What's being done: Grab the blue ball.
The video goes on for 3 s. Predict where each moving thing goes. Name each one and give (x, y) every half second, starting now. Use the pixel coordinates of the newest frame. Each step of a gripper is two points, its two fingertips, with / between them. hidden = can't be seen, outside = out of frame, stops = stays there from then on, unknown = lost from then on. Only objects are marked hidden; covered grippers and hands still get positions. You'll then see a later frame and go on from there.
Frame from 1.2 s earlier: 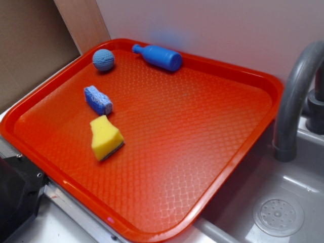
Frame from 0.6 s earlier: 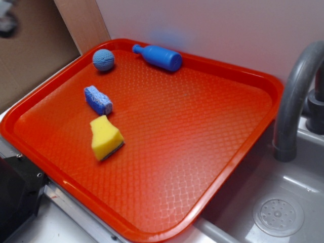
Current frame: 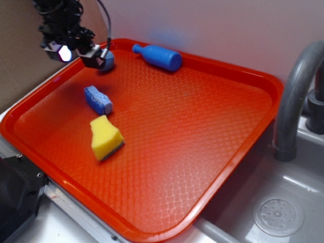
blue ball: (103, 60) (103, 60) (105, 60) (106, 60) (106, 60) (91, 54) (65, 27)
robot's right gripper: (65, 55)/(93, 59) (80, 62)/(104, 68) (94, 59)/(116, 64) (102, 59)/(118, 63) (104, 60)/(117, 63) (95, 66)/(107, 70) (54, 28)/(66, 31)

